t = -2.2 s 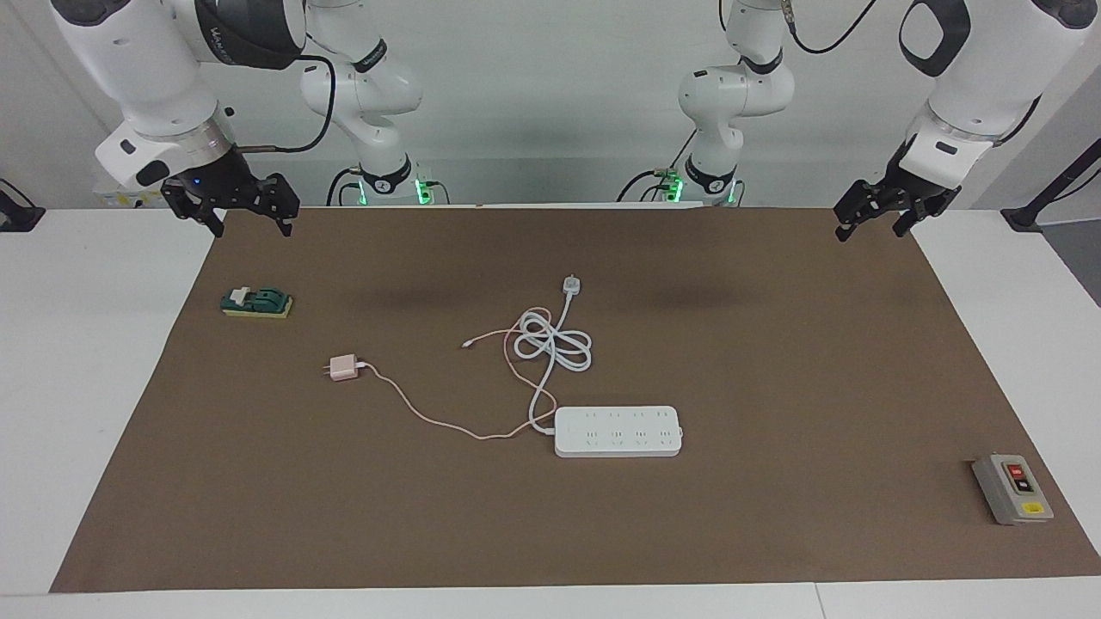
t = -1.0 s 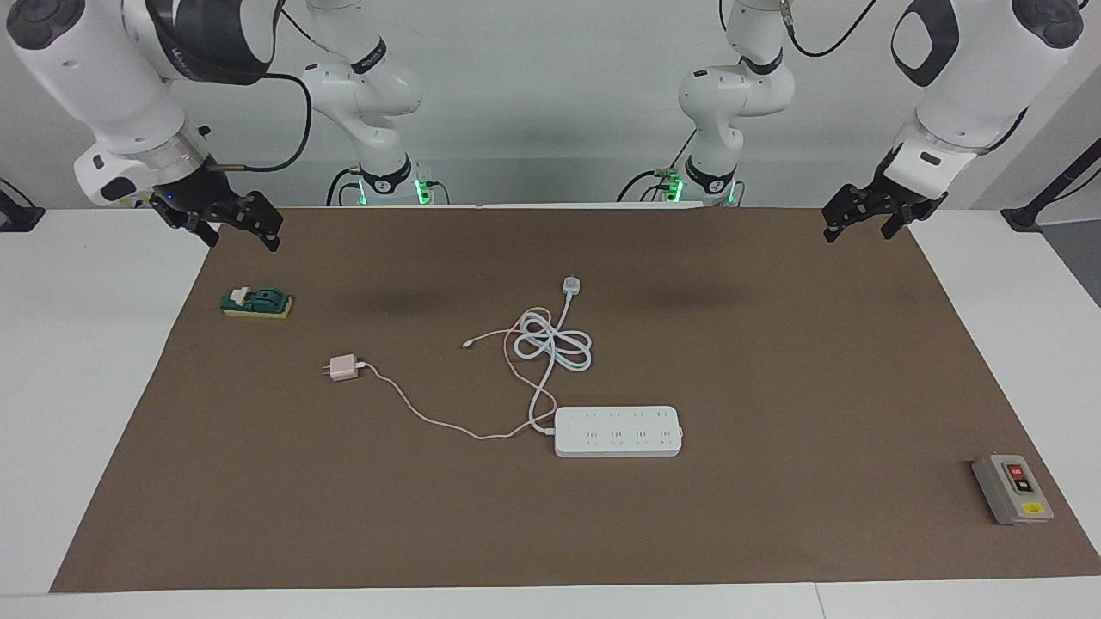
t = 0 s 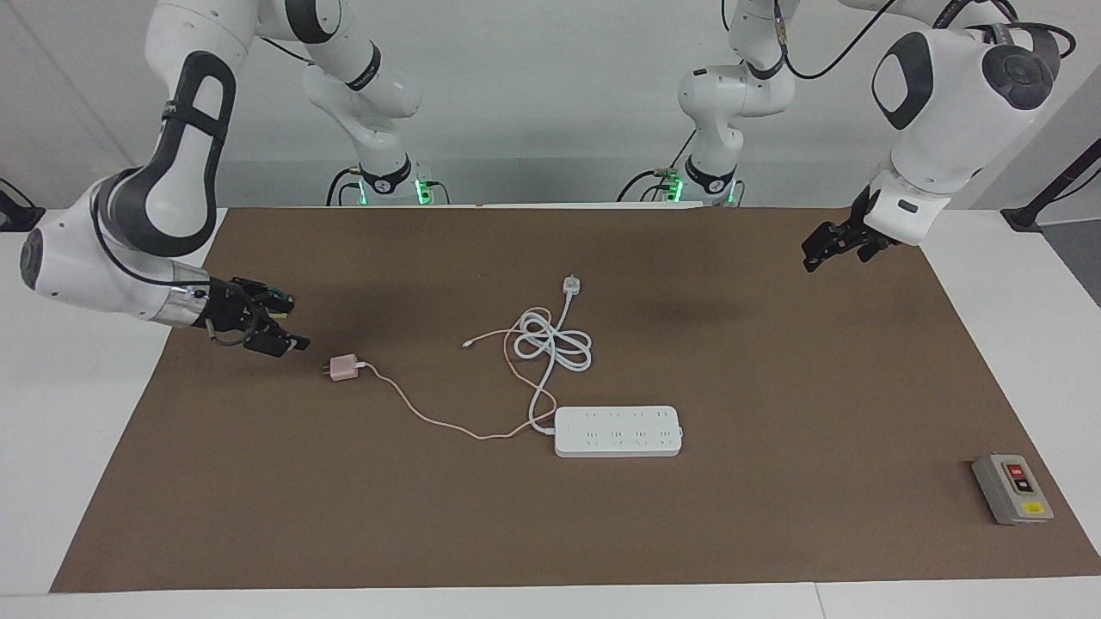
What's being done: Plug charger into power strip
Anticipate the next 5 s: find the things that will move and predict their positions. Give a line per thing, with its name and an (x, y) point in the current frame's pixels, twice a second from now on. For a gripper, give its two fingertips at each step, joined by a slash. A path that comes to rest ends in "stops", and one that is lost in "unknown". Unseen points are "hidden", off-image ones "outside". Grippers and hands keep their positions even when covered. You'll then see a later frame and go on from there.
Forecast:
pink charger with cable: (342, 366) (342, 366) (342, 366) (342, 366) (342, 366) (344, 368) (389, 371) (452, 376) (540, 383) (595, 382) (628, 377)
robot's left gripper: (812, 270)/(862, 260) (816, 288)/(867, 280) (796, 286)/(848, 282) (738, 298)/(775, 305) (714, 335)/(729, 353) (696, 369)/(695, 395) (681, 376)/(675, 404) (684, 362)/(674, 386) (677, 356)/(665, 380) (659, 356)/(650, 380) (659, 357)/(650, 381)
robot's right gripper: (295, 315)/(308, 350) (312, 337)/(317, 376) (330, 347)/(333, 387) (335, 350)/(338, 390) (344, 357)/(347, 387) (348, 364)/(350, 384) (391, 363)/(393, 386) (473, 369)/(474, 395) (564, 374)/(564, 400) (607, 371)/(609, 396) (625, 368)/(628, 392)

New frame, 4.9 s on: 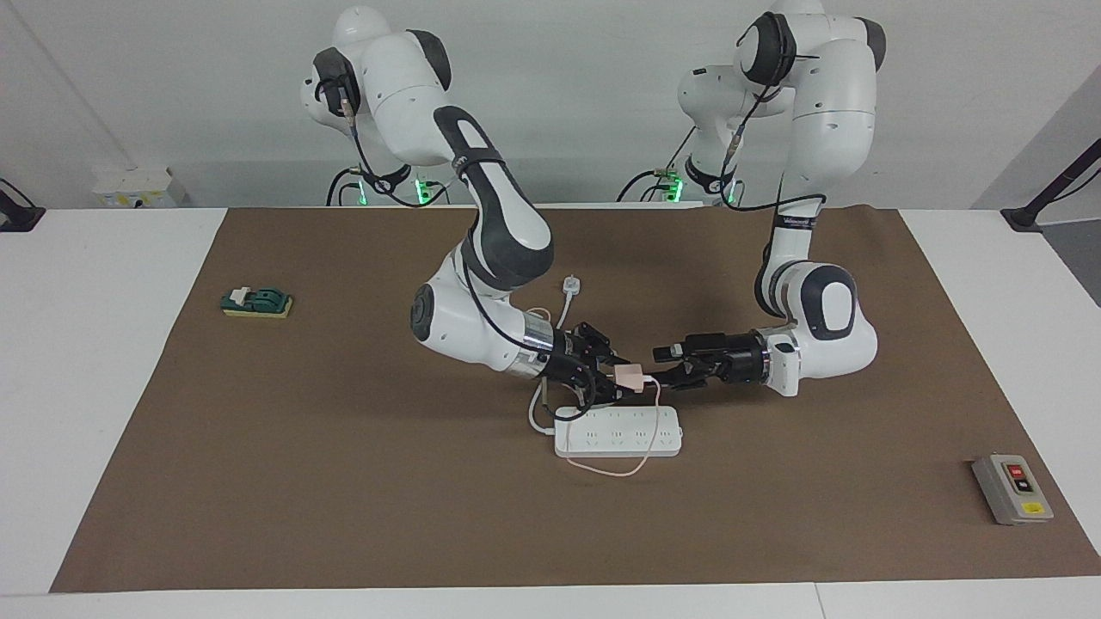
pink charger with cable: (628, 377) (631, 375) (637, 373) (645, 370) (645, 370) (646, 370) (650, 373) (662, 370) (697, 358) (745, 336) (781, 331)
robot's left gripper: (659, 357)/(649, 380) (660, 358)/(651, 381) (659, 358)/(650, 381) (648, 368)/(644, 378) (648, 370)/(645, 377) (648, 370)/(646, 378) (651, 371)/(649, 379) (666, 369)/(667, 377) (692, 355)/(696, 362) (747, 335)/(752, 338) (774, 331)/(785, 331)
robot's right gripper: (624, 368)/(627, 393) (628, 367)/(631, 392) (635, 364)/(639, 389) (640, 362)/(644, 386) (641, 362)/(645, 387) (639, 347)/(646, 396) (606, 365)/(606, 418) (500, 380)/(489, 438) (430, 364)/(423, 416) (343, 332)/(371, 365) (256, 304)/(317, 309)

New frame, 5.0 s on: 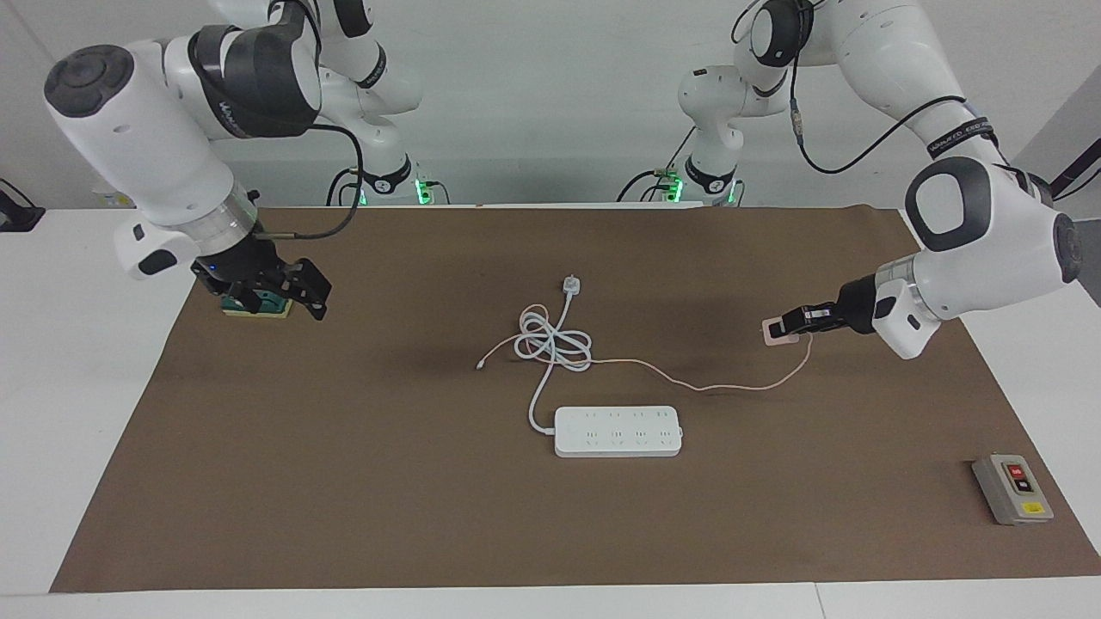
pink charger with cable: (779, 330) (805, 337) (802, 325) (826, 318) (829, 327) (815, 349) (771, 372) (716, 401) (666, 413) stops
robot's left gripper: (776, 331)/(786, 331) (801, 339)/(813, 336) (798, 330)/(808, 321) (825, 322)/(834, 311) (840, 329)/(845, 316) (812, 363)/(810, 347) (778, 385)/(773, 369) (700, 419)/(695, 404) (671, 421)/(666, 406) stops
robot's right gripper: (260, 308)/(319, 314) (239, 235)/(301, 233) (246, 231)/(306, 231) (240, 235)/(302, 236) (231, 236)/(295, 237) (233, 236)/(296, 237) stops

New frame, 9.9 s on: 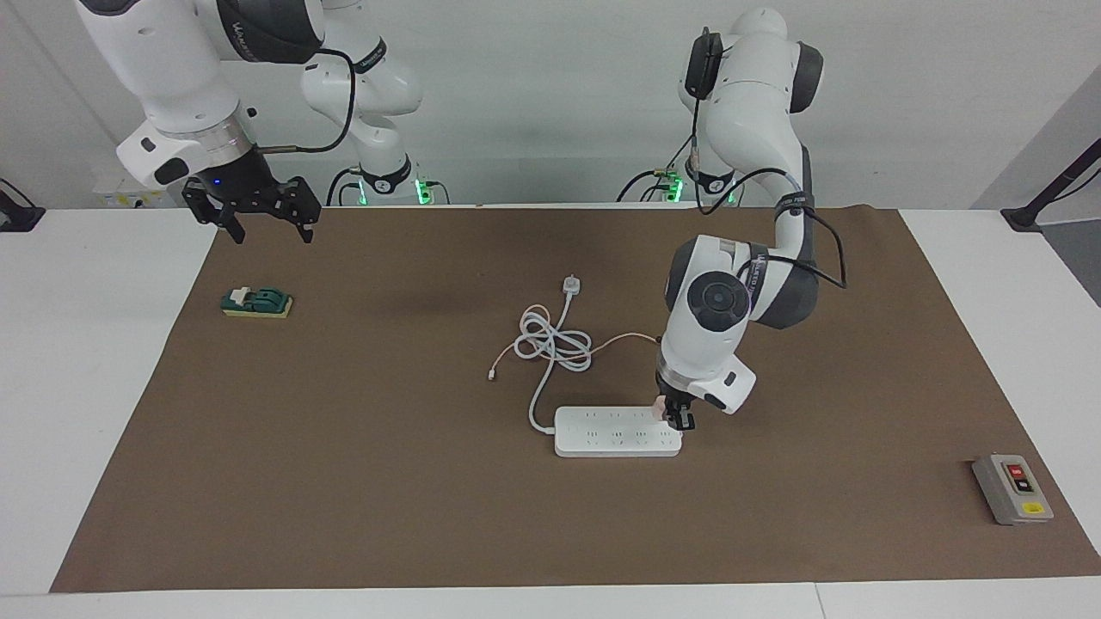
robot's left gripper: (671, 416)/(667, 402) (670, 417)/(666, 402) (668, 418)/(665, 404) (668, 418)/(665, 404) (667, 419)/(664, 404) (667, 418)/(664, 404) (668, 422)/(661, 377) (714, 384)/(710, 334) (826, 340)/(842, 296) (909, 297)/(945, 274) (884, 239)/(923, 227)

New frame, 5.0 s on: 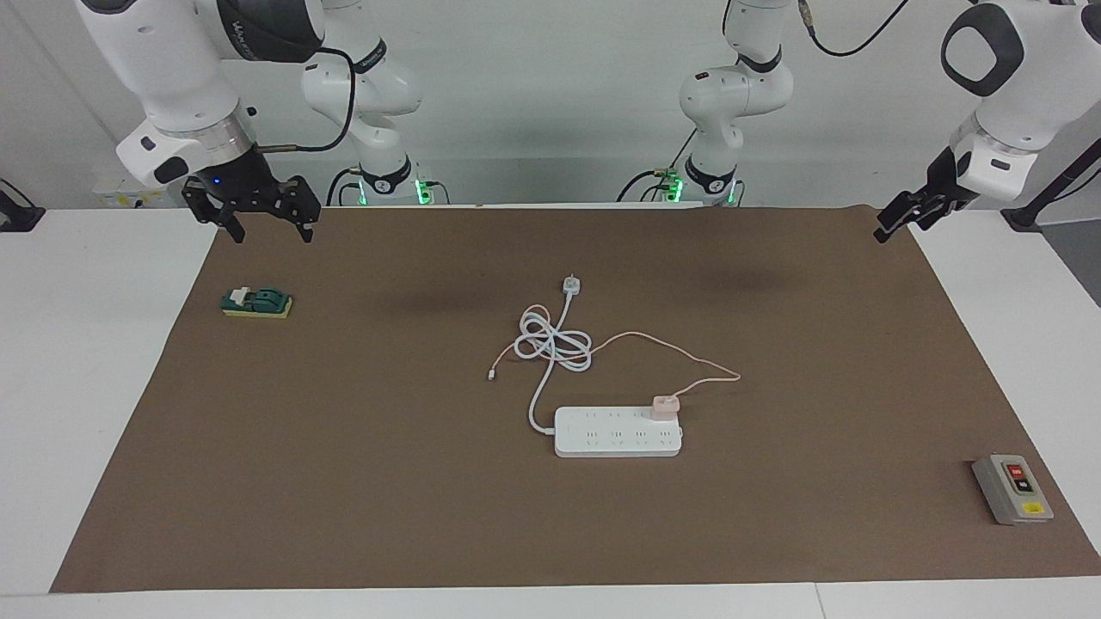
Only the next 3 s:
robot's left gripper: (883, 238)/(922, 226) (887, 260)/(928, 247) (888, 260)/(931, 247) (905, 236)/(950, 224) (880, 231)/(928, 221) (868, 243)/(917, 232) (865, 241)/(917, 234)

